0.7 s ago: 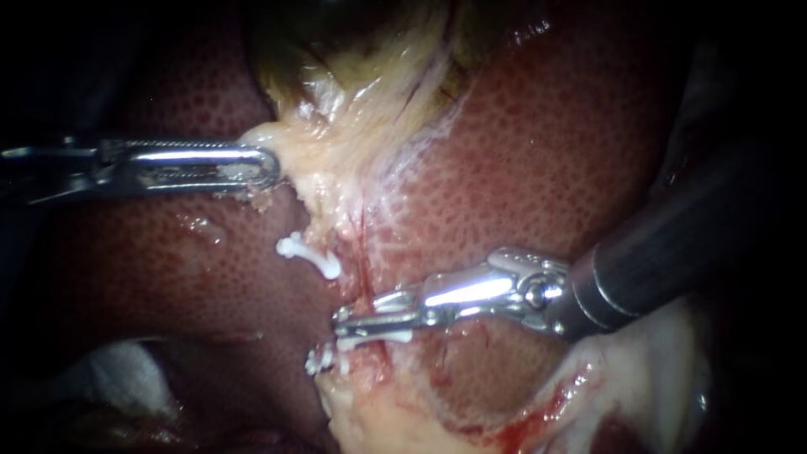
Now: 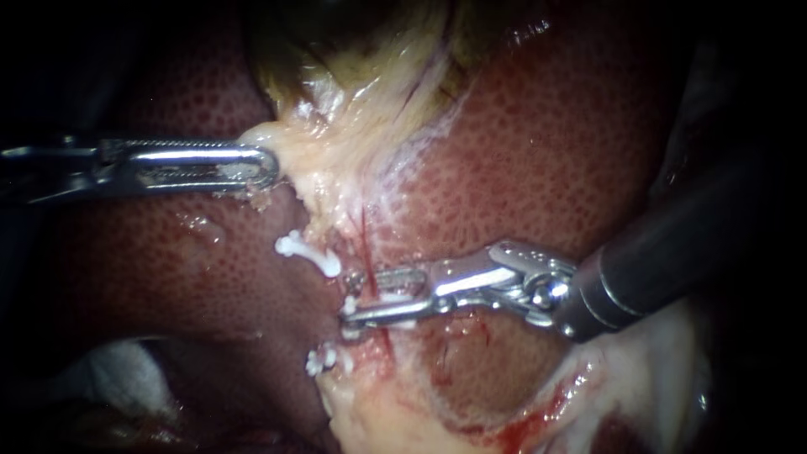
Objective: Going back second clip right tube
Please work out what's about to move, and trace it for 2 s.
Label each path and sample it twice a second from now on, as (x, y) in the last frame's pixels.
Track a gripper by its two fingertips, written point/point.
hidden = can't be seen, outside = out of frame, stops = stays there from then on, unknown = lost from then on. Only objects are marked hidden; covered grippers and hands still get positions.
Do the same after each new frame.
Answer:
white surgical clip: (380, 303) (379, 302) (378, 304) (381, 304) (400, 301)
left gripper: (279, 168)/(275, 156) (277, 166)/(273, 155) (275, 164)/(271, 153) (279, 166)/(275, 155) (339, 188)/(335, 177)
right gripper: (345, 281)/(342, 320) (382, 261)/(380, 314) (432, 253)/(435, 314) (484, 214)/(489, 282) (485, 217)/(490, 285)

